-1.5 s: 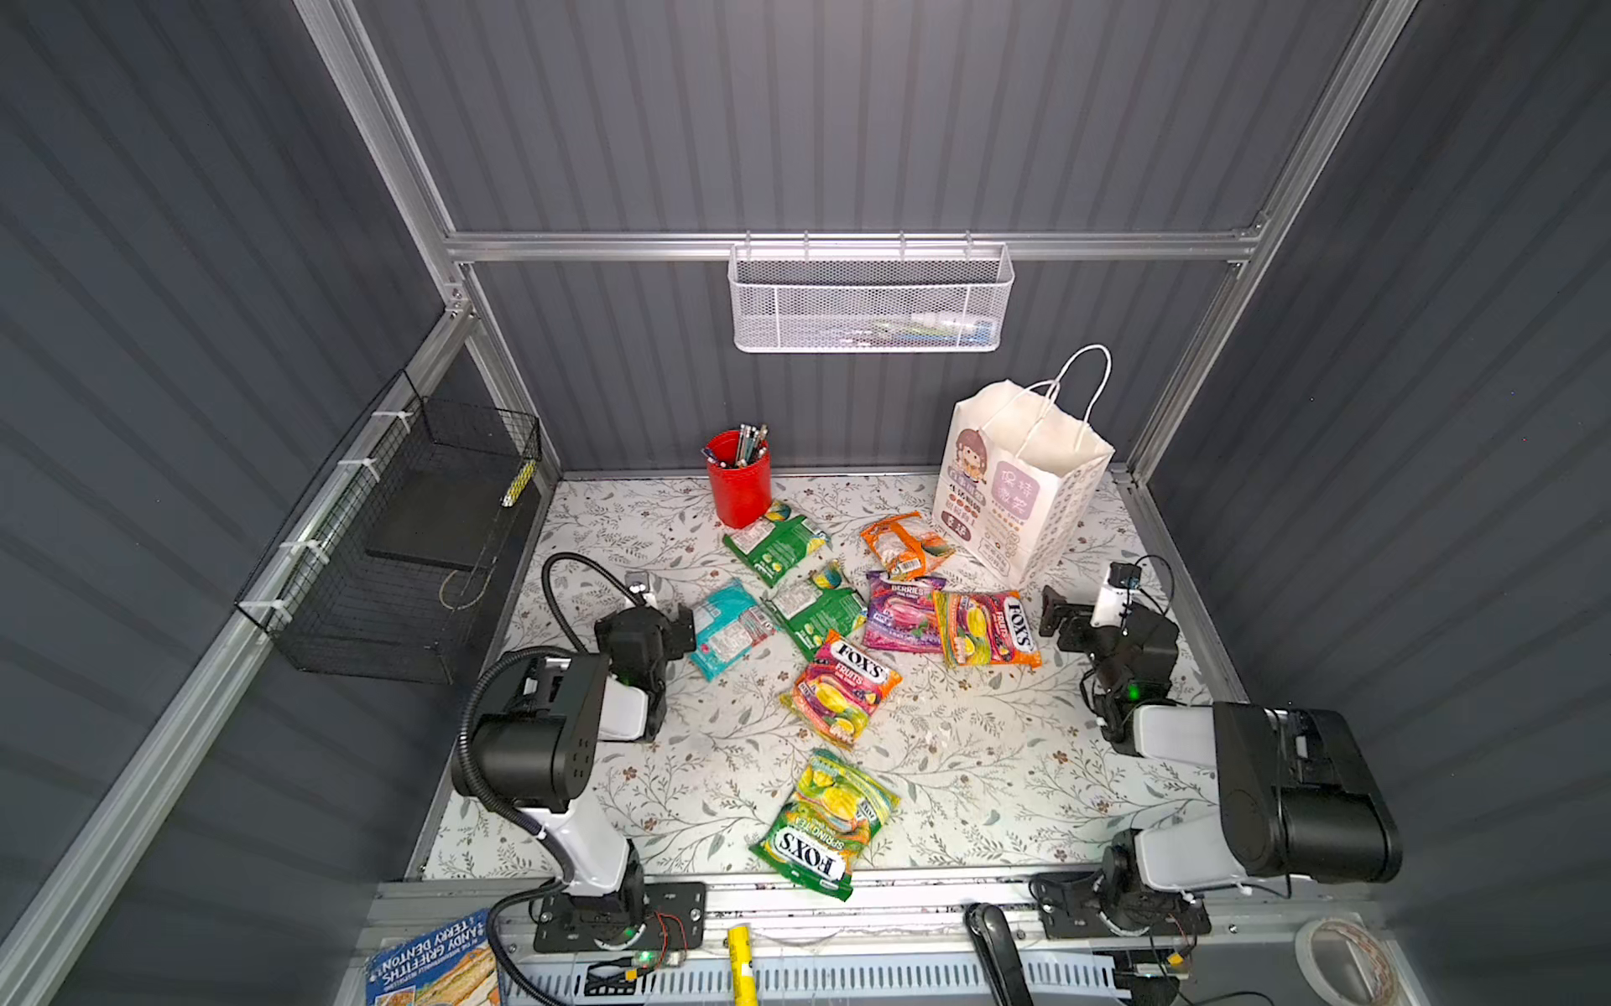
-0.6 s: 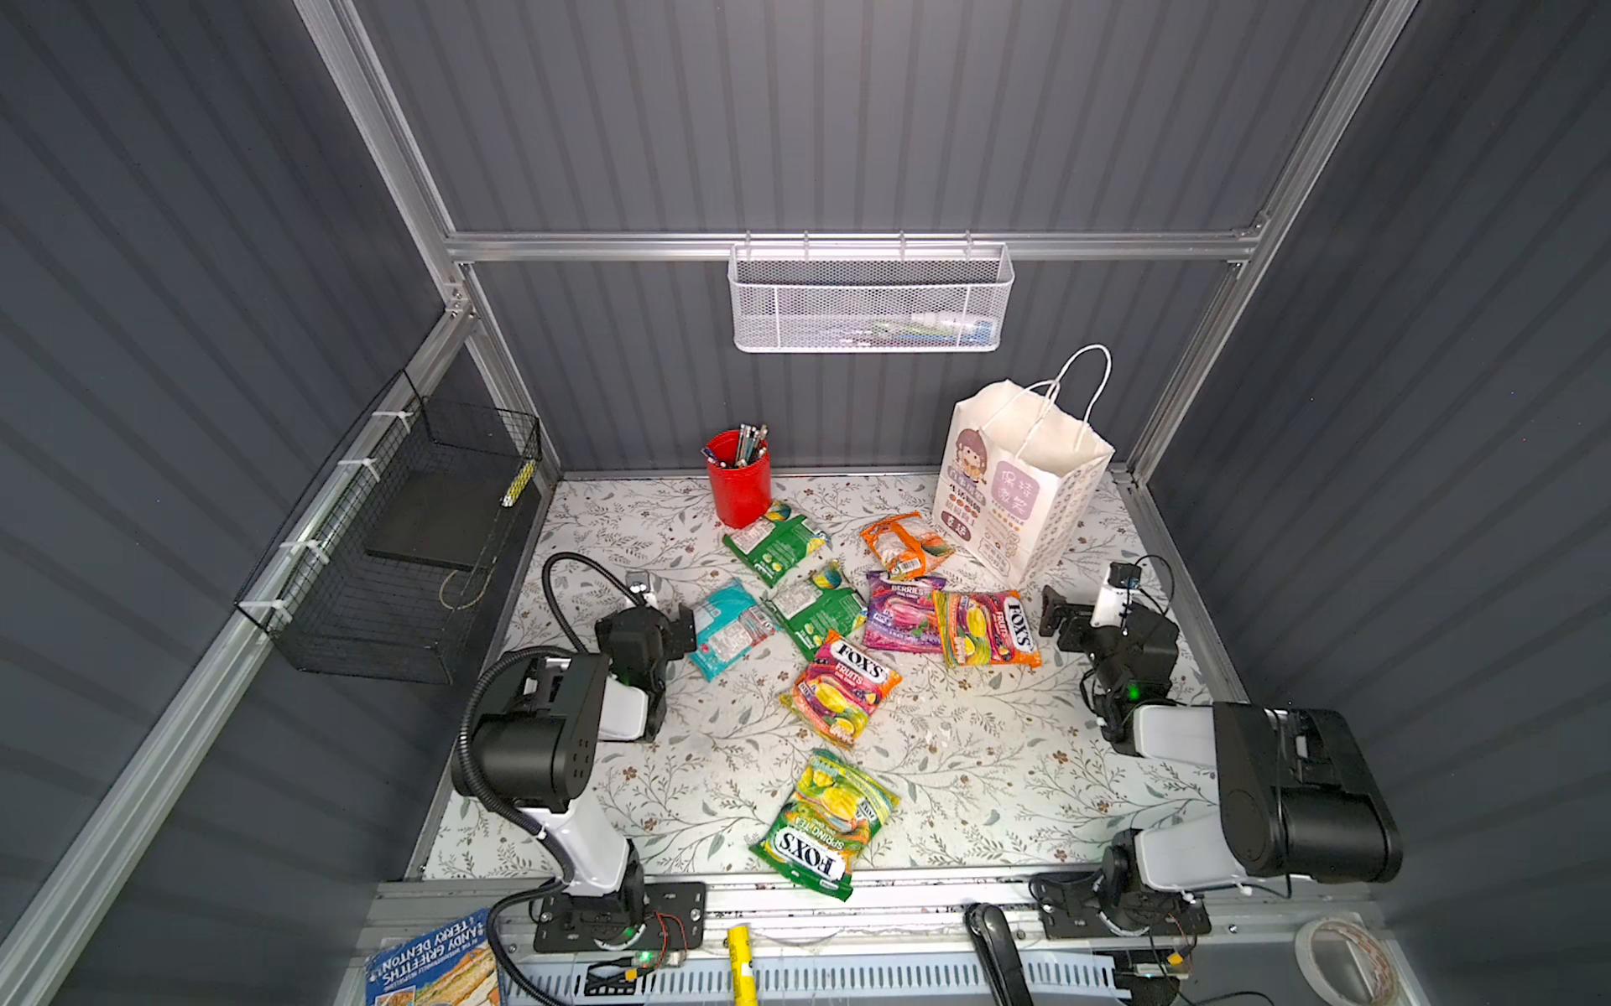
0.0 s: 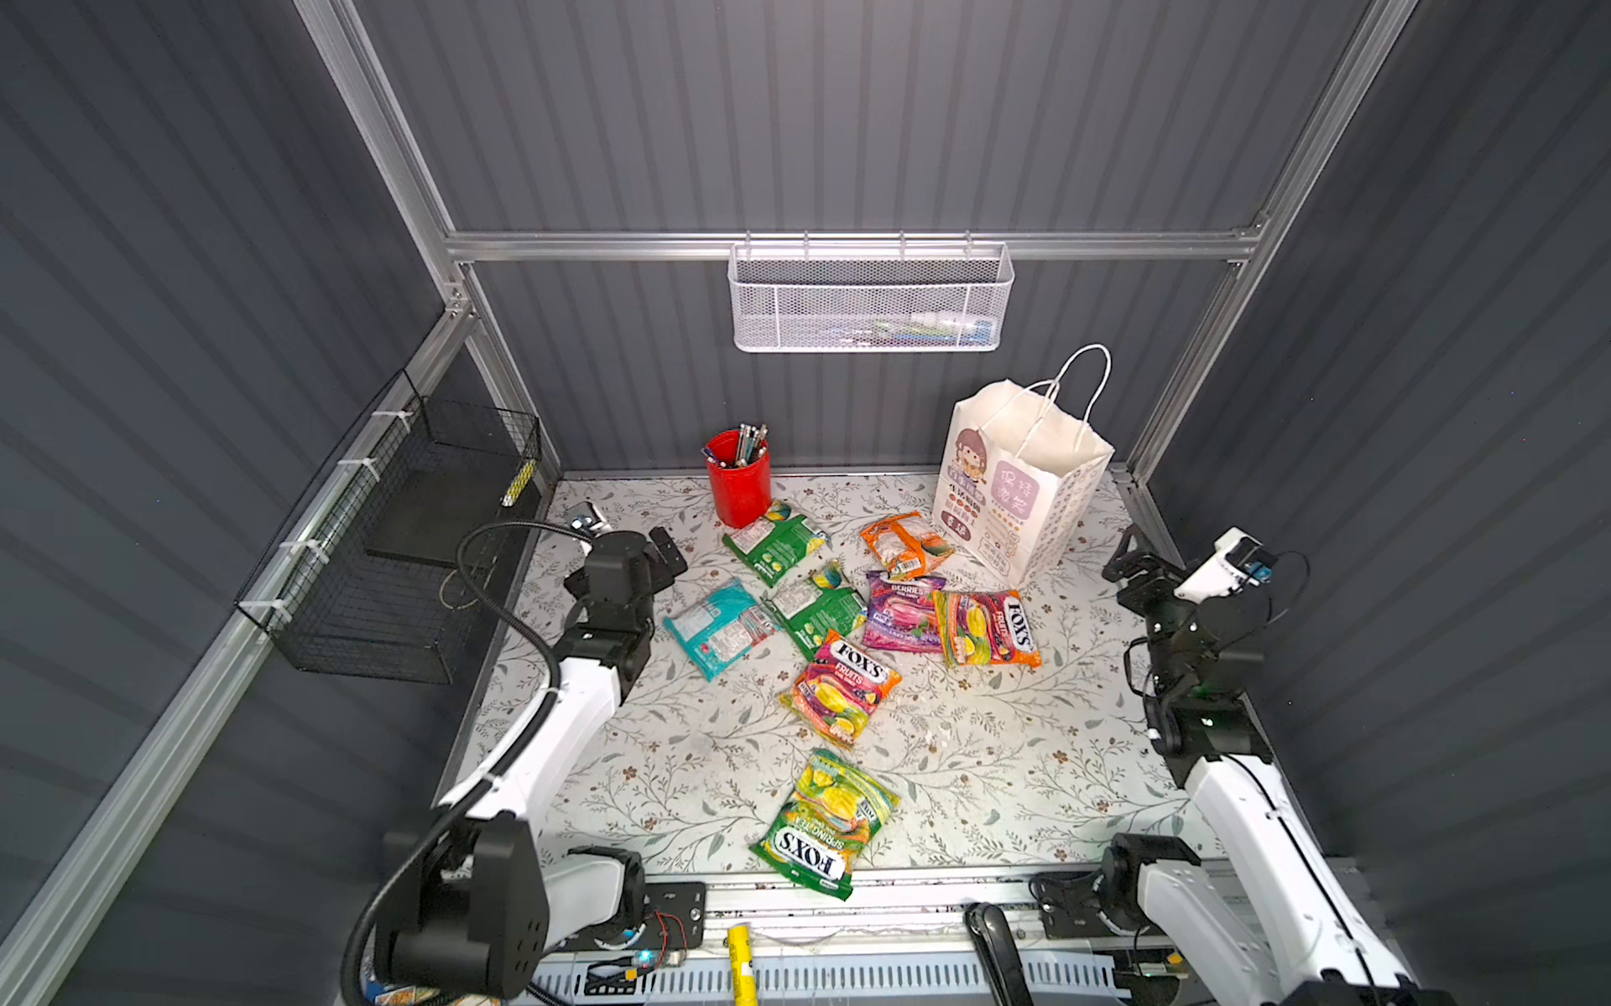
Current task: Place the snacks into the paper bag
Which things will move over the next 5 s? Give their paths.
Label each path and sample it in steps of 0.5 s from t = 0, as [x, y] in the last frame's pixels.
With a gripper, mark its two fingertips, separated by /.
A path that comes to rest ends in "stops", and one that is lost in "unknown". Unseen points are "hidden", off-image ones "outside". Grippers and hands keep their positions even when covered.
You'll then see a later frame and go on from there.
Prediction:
white paper bag: [1019, 480] [1018, 480] [1017, 480] [1015, 480] [1031, 484] [986, 538] [968, 557] [960, 565] stops
robot's left gripper: [600, 565]/[659, 534] [751, 623]/[804, 623] [756, 627]/[806, 633] [738, 623]/[792, 625] [672, 648]/[735, 631] [654, 665]/[710, 633] [665, 670]/[712, 636] [688, 655]/[709, 639] [696, 633]/[697, 633] [686, 615]/[686, 614] [665, 624]/[716, 590]
robot's right gripper: [1129, 529]/[1187, 562] [1103, 422]/[1167, 445] [1070, 438]/[1121, 448] [1074, 446]/[1077, 446] [1116, 460]/[1118, 460] [1056, 528]/[1059, 529] [1040, 544]/[1043, 544] [1021, 552]/[1023, 552] stops

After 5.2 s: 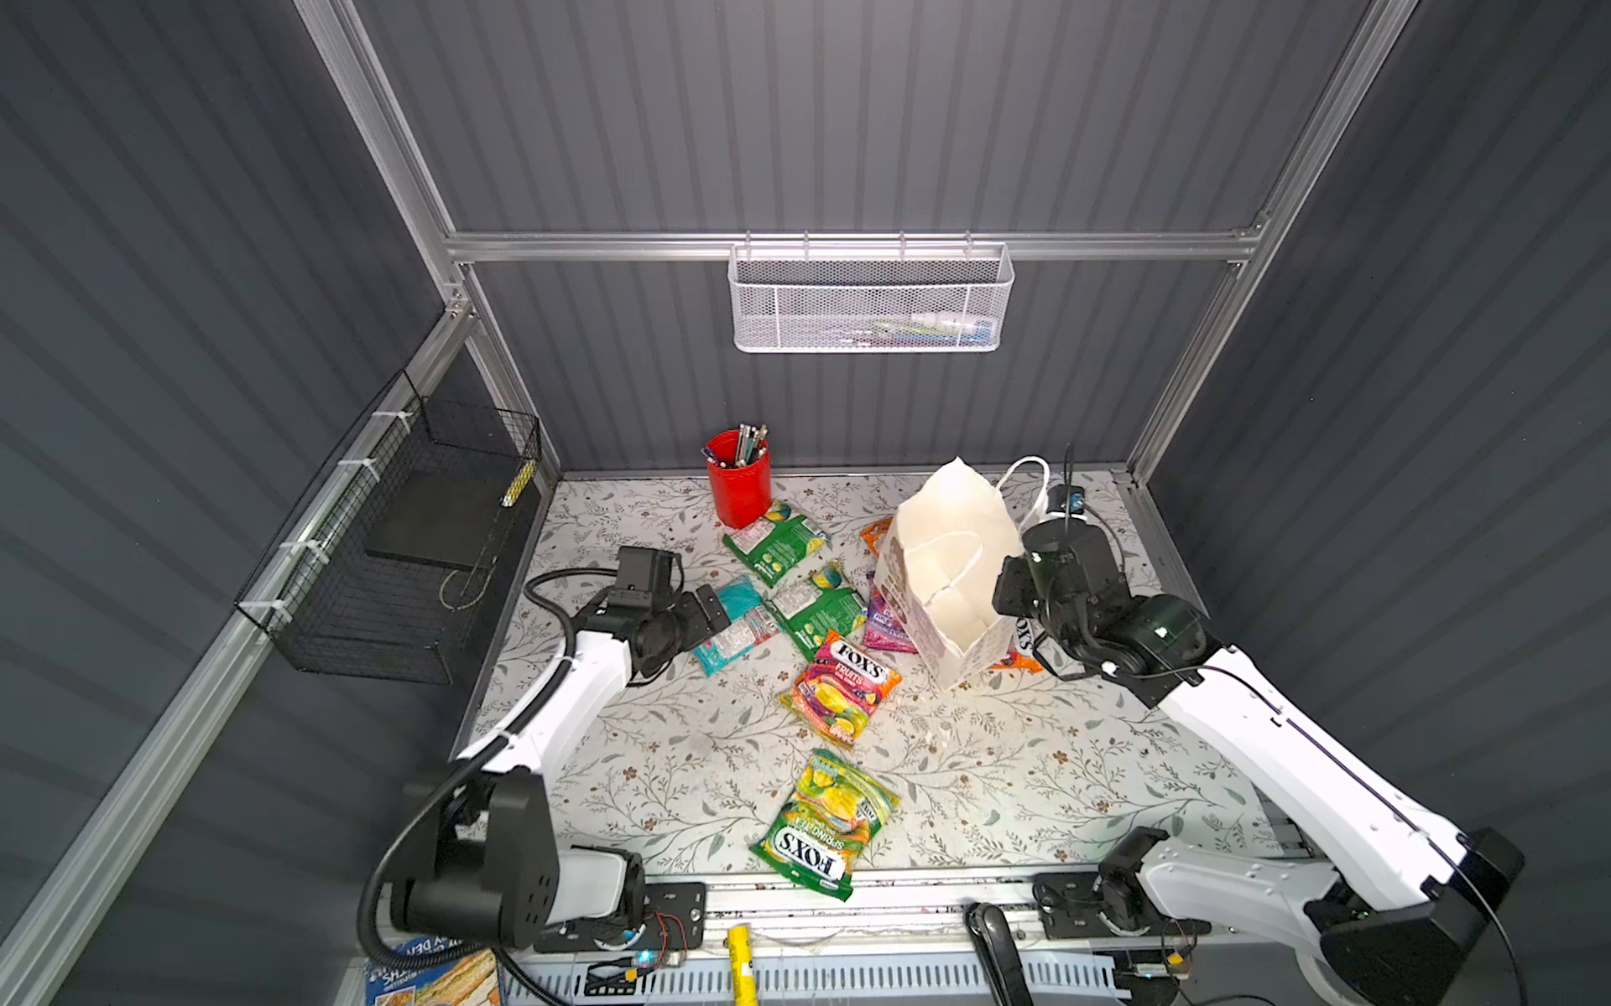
white paper bag: [949, 571] [949, 571] [949, 571] [948, 572] [944, 573] [949, 577] [956, 582] [965, 590] [973, 593] [982, 596] [1002, 594]
teal snack packet: [725, 626] [730, 627] [735, 628] [762, 597] [823, 518] [897, 506] [953, 519] [968, 564] [966, 598] [964, 631] [992, 646]
robot's left gripper: [671, 647]/[722, 613] [684, 651]/[733, 621] [703, 628]/[719, 617] [713, 605]/[718, 602] [793, 509]/[799, 507] [886, 457]/[893, 456] [913, 518]/[921, 518] [956, 553]/[964, 555] [941, 526]/[997, 545] [872, 492]/[949, 510] [899, 614]/[970, 644]
robot's right gripper: [1015, 563]/[1017, 563] [1012, 562]/[1014, 563] [1010, 563]/[1013, 563] [1011, 565]/[1013, 565] [1010, 565]/[1012, 565] [1023, 554]/[1026, 554] [1027, 553]/[1029, 553] [1023, 557]/[1025, 557] [1031, 562]/[1033, 562] [1067, 564]/[1069, 565] [1081, 567]/[1084, 568]

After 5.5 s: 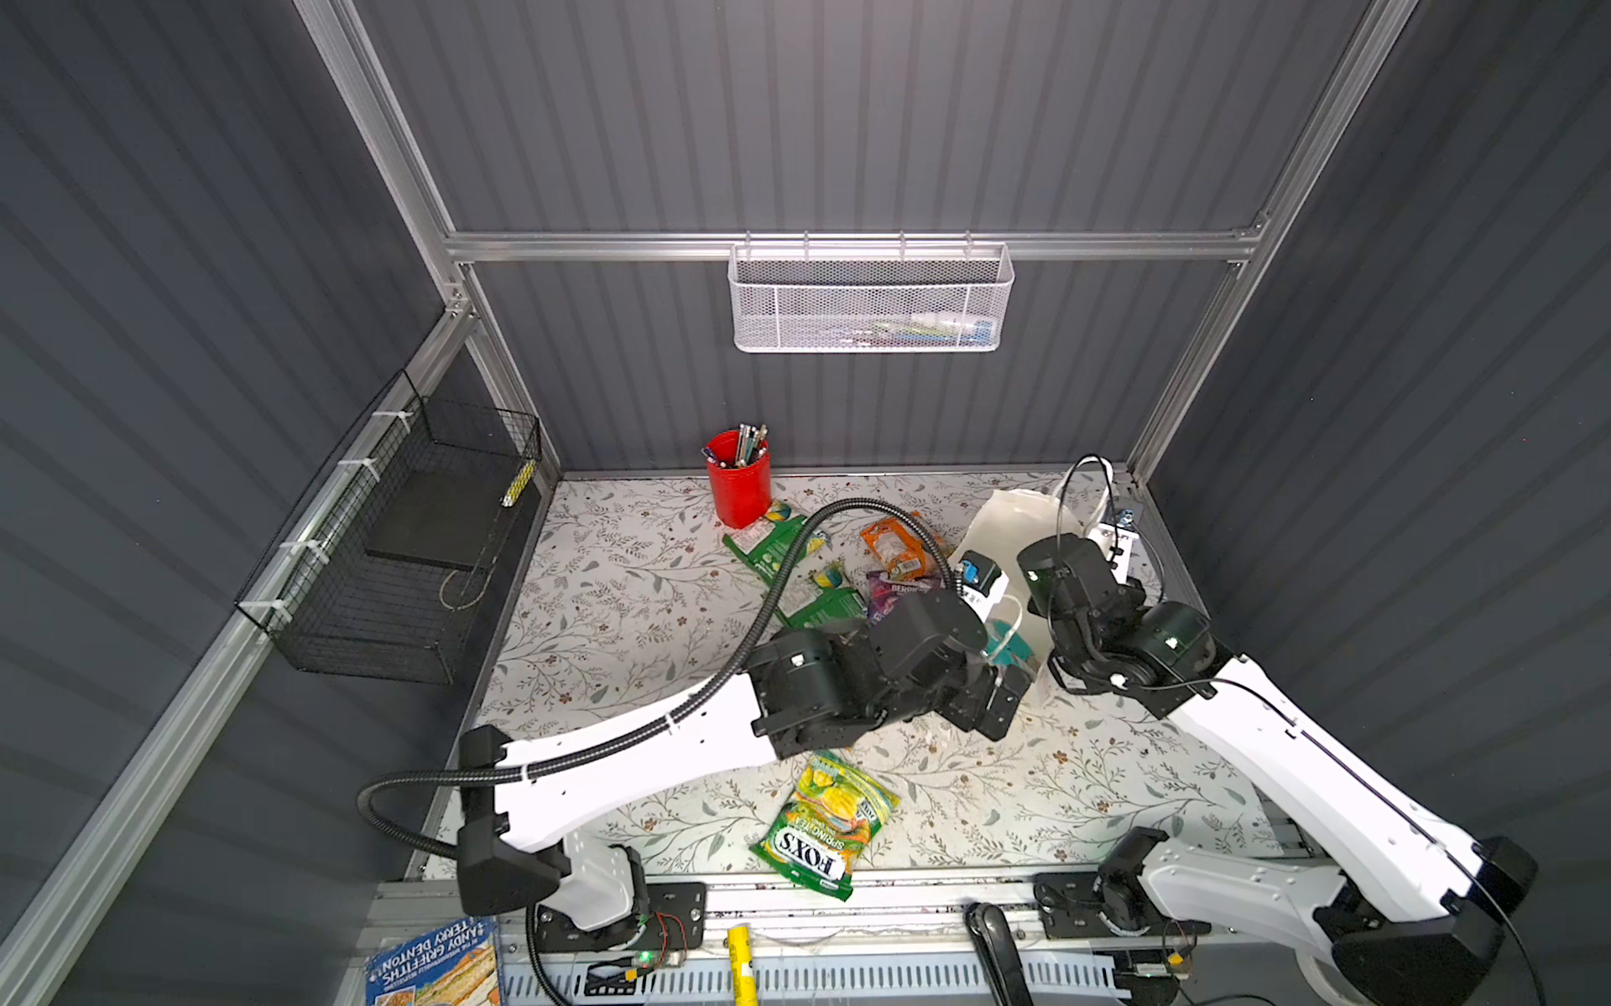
white paper bag: [1014, 589] [1010, 616] [985, 646] stops
teal snack packet: [1004, 644] [988, 659] [958, 674] stops
robot's left gripper: [950, 634]/[1026, 678] [972, 596]/[973, 597] [940, 577]/[942, 578] [953, 584]/[954, 585] [958, 587]/[959, 588] stops
robot's right gripper: [1080, 566]/[1082, 567] [1069, 559]/[1110, 571] [1054, 568]/[1125, 585] [1034, 599]/[1095, 614] [1023, 601]/[1088, 615] [1029, 613]/[1070, 624] [1035, 604]/[1087, 621] [1044, 576]/[1114, 604] [1108, 555]/[1179, 578] [1021, 613]/[1083, 625] [1017, 617]/[1068, 630]

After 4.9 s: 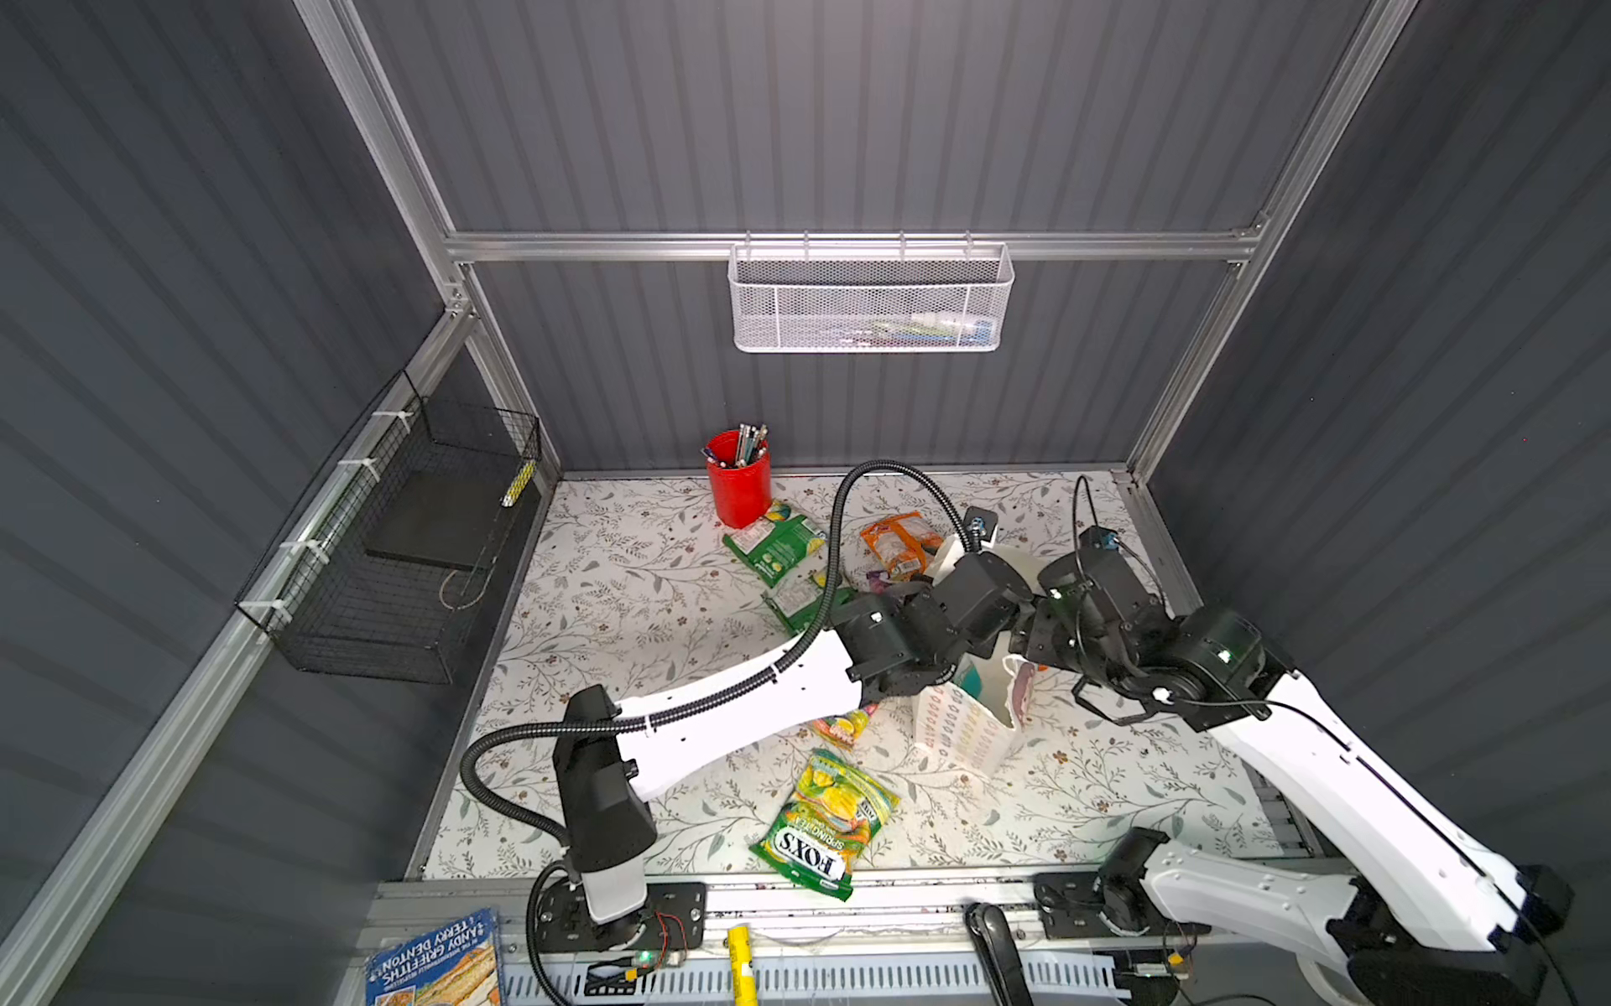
white paper bag: [977, 654] [979, 654] [989, 654] [990, 640] [989, 623] [987, 606] stops
teal snack packet: [964, 679] [964, 679] [964, 677] [965, 664] [967, 647] [969, 631] stops
robot's left gripper: [968, 588]/[969, 588] [968, 588]/[970, 588] [969, 587]/[970, 588] [986, 552]/[987, 553] [939, 551]/[1015, 576] [789, 563]/[870, 576] [728, 579]/[785, 560] [737, 558]/[783, 538] [747, 570]/[780, 554] [764, 559]/[766, 558] [754, 567]/[756, 566]
robot's right gripper: [1013, 617]/[1069, 631] [1038, 614]/[1061, 620] [1056, 623]/[1058, 624] [1061, 593]/[1063, 594] [1052, 568]/[1054, 569] [1046, 573]/[1048, 573] stops

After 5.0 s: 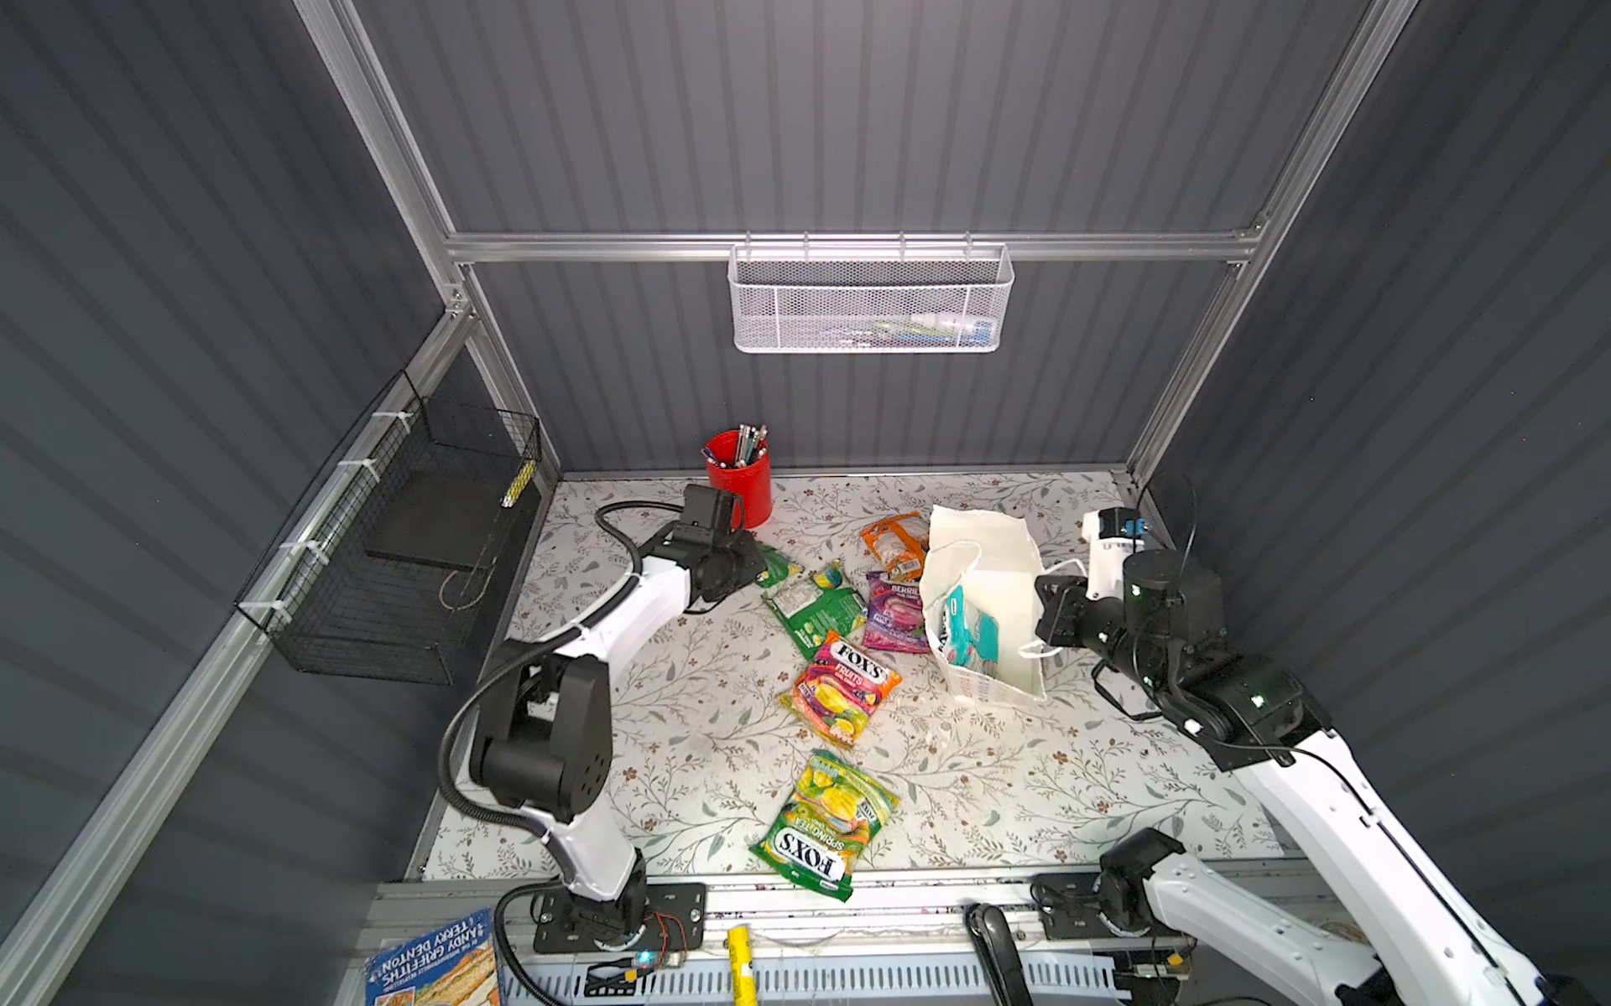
white paper bag: [984, 606] [982, 606] [982, 606] [982, 606] [982, 607] [983, 607] [983, 608] [981, 613] [975, 625] [969, 637] [971, 641]
green snack packet: [763, 568] [805, 513] [902, 500] [964, 525] [958, 550] [975, 572] [989, 598] [984, 619] hidden hidden hidden
robot's left gripper: [754, 567]/[756, 566] [786, 519]/[788, 519] [872, 501]/[875, 501] [997, 573]/[1001, 575] [952, 580]/[955, 582] [975, 616]/[978, 618] [979, 588]/[982, 590] [981, 582]/[999, 593] [965, 561]/[1021, 592] [915, 567]/[985, 608] [961, 567]/[1025, 614]

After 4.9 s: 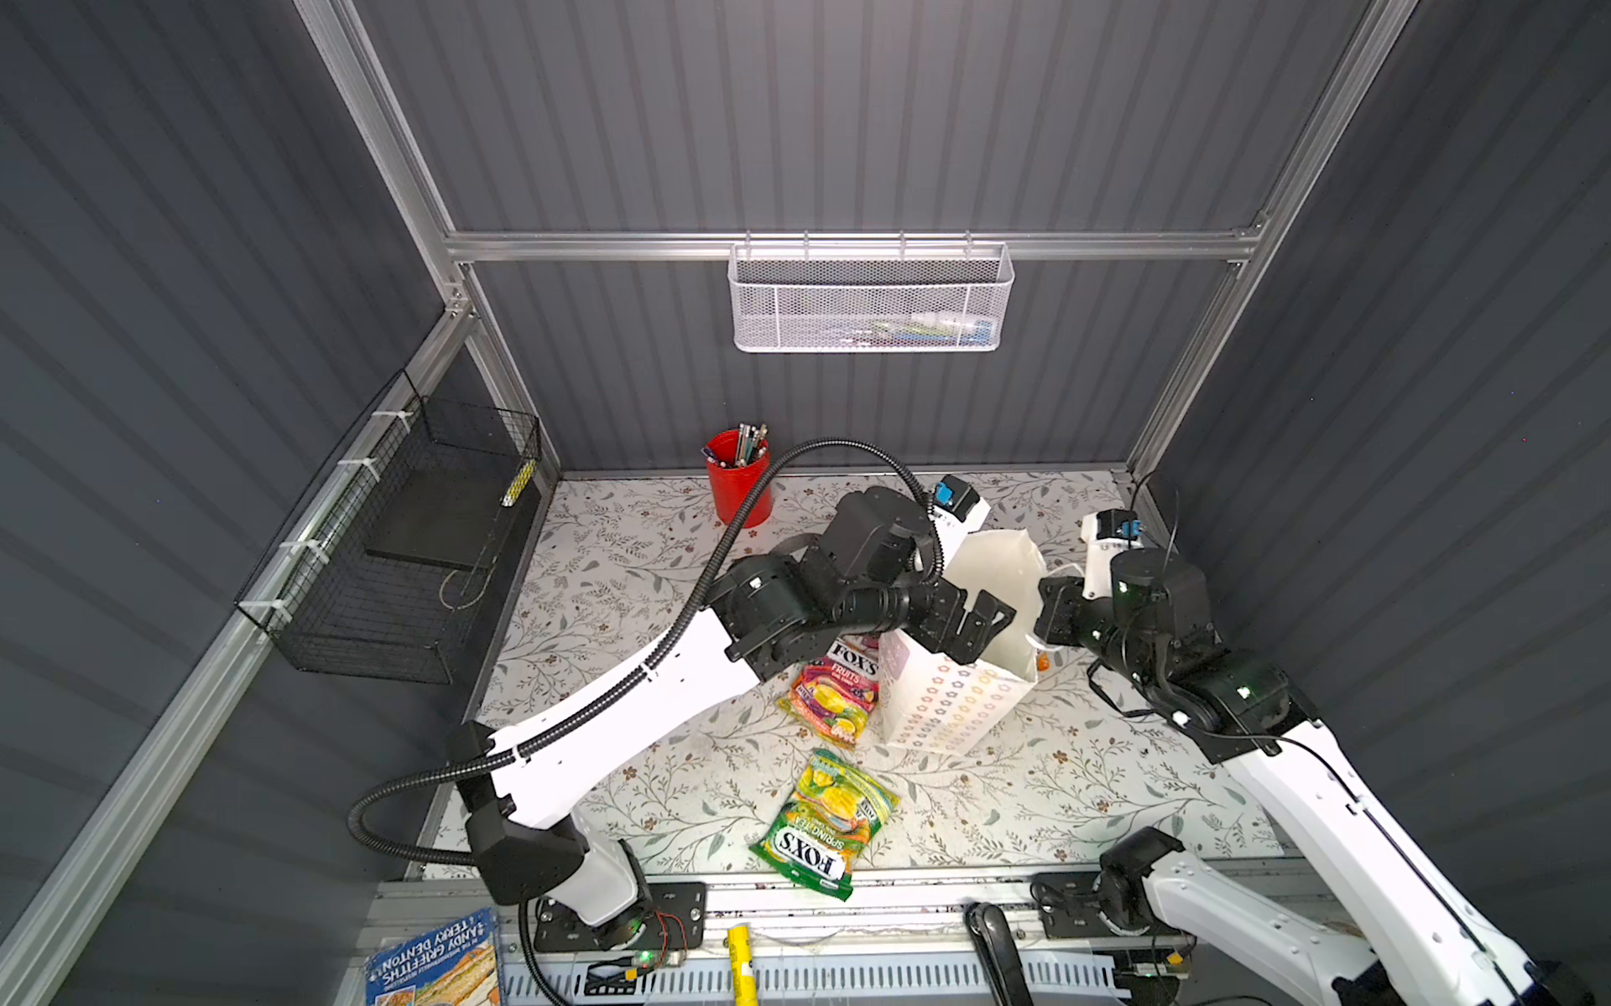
white paper bag: [964, 646] [999, 621] [999, 614] stops
green and yellow Fox's candy bag: [826, 822] [826, 822] [826, 822] [826, 822] [826, 822] [826, 822] [826, 822] [826, 822] [839, 805] [855, 764] [843, 687]
robot's left gripper: [945, 572]/[1011, 615] [1033, 556]/[1092, 604] [1014, 566]/[1056, 591] [982, 570]/[1006, 578] [954, 541]/[995, 560] [809, 628]/[872, 642] [760, 764]/[826, 763] [796, 795]/[861, 816] [820, 792]/[858, 803] [851, 749]/[860, 751] [836, 646]/[846, 647]

